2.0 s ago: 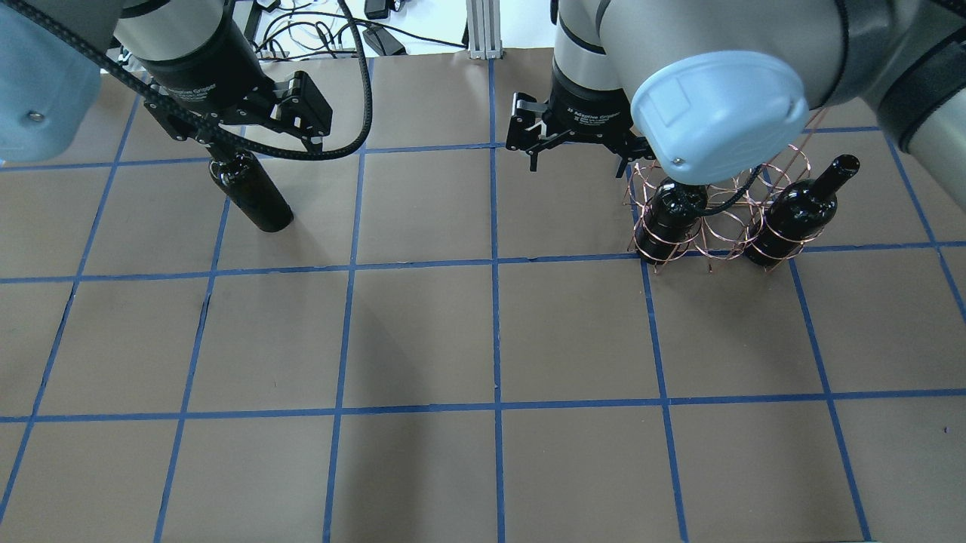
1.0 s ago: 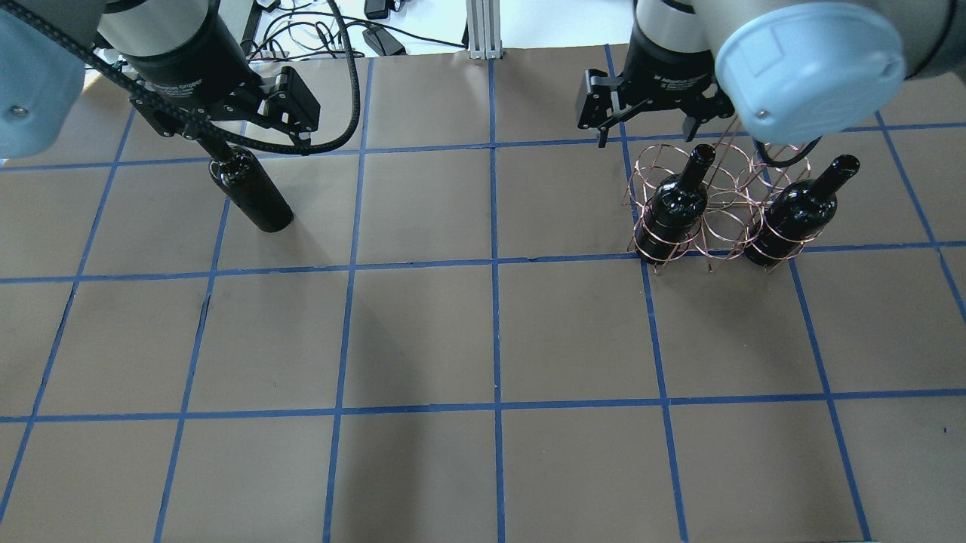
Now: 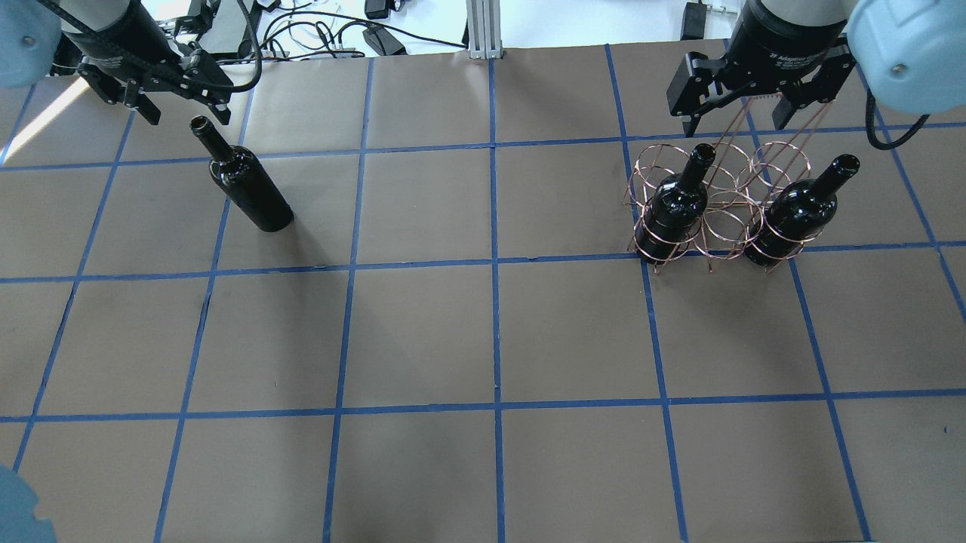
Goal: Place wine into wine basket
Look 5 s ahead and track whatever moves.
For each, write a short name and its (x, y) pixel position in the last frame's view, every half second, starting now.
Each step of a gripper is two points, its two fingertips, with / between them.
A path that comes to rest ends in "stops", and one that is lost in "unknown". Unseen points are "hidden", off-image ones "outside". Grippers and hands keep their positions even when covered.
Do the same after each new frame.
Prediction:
dark wine bottle: (249, 184) (249, 184) (248, 180) (246, 175) (261, 183) (333, 263) (369, 299) (377, 308) (379, 314) stops
robot's left gripper: (158, 118)/(223, 118) (185, 121)/(243, 124) (195, 134)/(244, 138) (205, 131)/(226, 132) (216, 132)/(238, 133) (296, 219)/(321, 217) (340, 263)/(366, 261) (346, 267)/(371, 264) (348, 271)/(373, 268) (335, 268)/(384, 262) (302, 220)/(379, 208)

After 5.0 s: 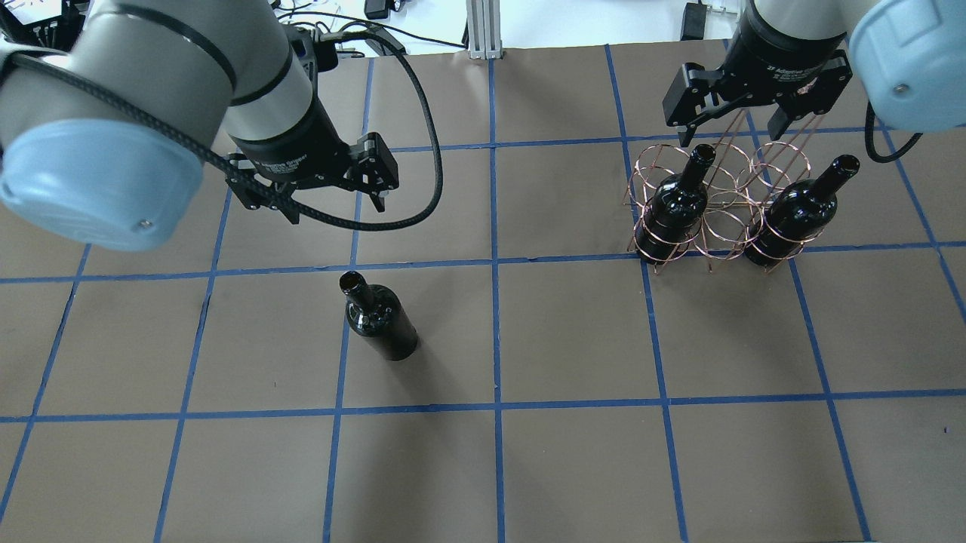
robot's left gripper: (299, 216)/(376, 204) (258, 184)/(343, 170) (156, 133)/(244, 123) (105, 134)/(195, 121) (91, 134)/(181, 120) (87, 132)/(177, 118) (86, 132)/(176, 117) (87, 132)/(176, 117) (87, 132)/(177, 117) (93, 136)/(182, 121) (96, 142)/(185, 128)
robot's right gripper: (685, 140)/(768, 134) (684, 140)/(768, 135) (614, 150)/(698, 151) (459, 208)/(542, 221) (359, 263)/(433, 280) (335, 283)/(403, 298) (336, 285)/(398, 299) (349, 297)/(384, 304) (350, 294)/(373, 298) (340, 296)/(380, 305) (336, 286)/(382, 295)

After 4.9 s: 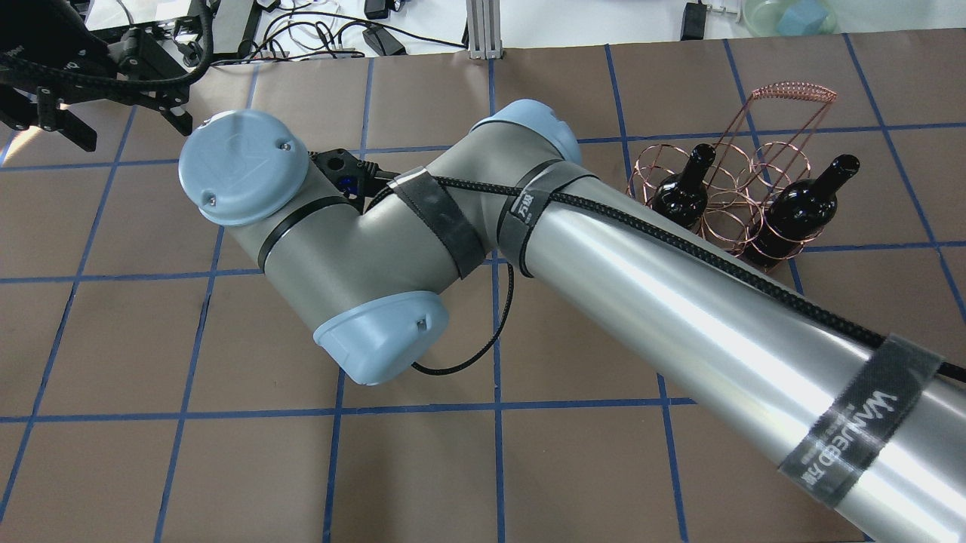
dark wine bottle: hidden hidden hidden hidden (549, 267) (627, 247) (726, 214) (765, 179) (756, 165) (757, 168) (758, 175)
robot's left gripper: (96, 142)/(185, 128) (93, 142)/(182, 127) (93, 142)/(182, 128) (103, 148)/(192, 134) (136, 169)/(223, 153) (208, 193)/(292, 179) (217, 192)/(300, 179) (216, 196)/(299, 185) (208, 210)/(293, 202) stops
robot's right gripper: (334, 287)/(382, 296) (347, 291)/(381, 297) (345, 286)/(370, 289) (349, 283)/(373, 287) (440, 251)/(467, 253) (615, 194)/(648, 193) (752, 153)/(786, 150) (790, 118)/(821, 114) (770, 107)/(799, 102) (775, 111)/(803, 105) (779, 124)/(806, 118)

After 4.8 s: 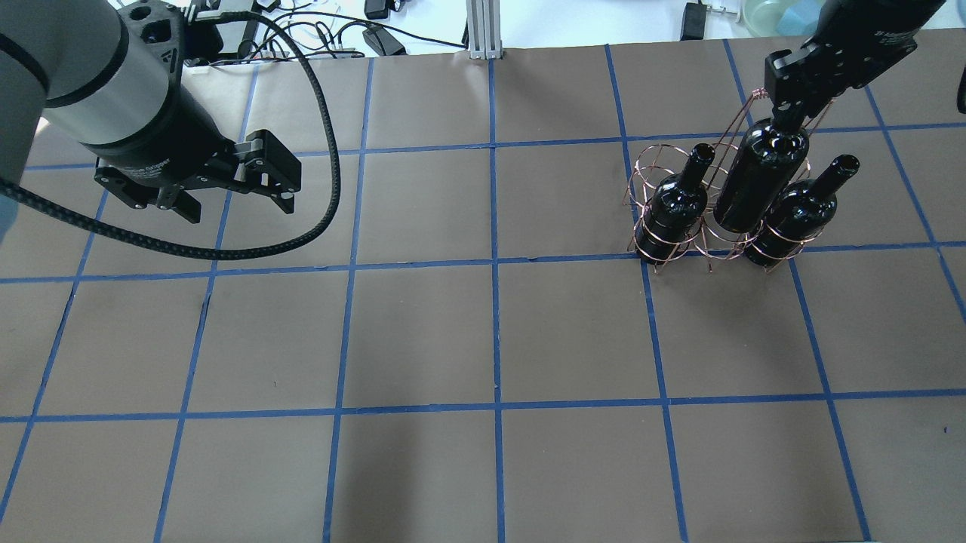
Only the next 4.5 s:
dark wine bottle: (761, 172) (756, 177) (751, 183) (743, 192) (738, 202) (740, 206) stops
robot's right gripper: (780, 117)/(807, 111) (777, 129)/(803, 124) (770, 135)/(795, 129) (759, 145)/(783, 138) (751, 156)/(773, 150) (746, 159)/(776, 152) (735, 118)/(806, 106) (676, 108)/(758, 101) (633, 138)/(721, 136) (623, 145)/(712, 143)

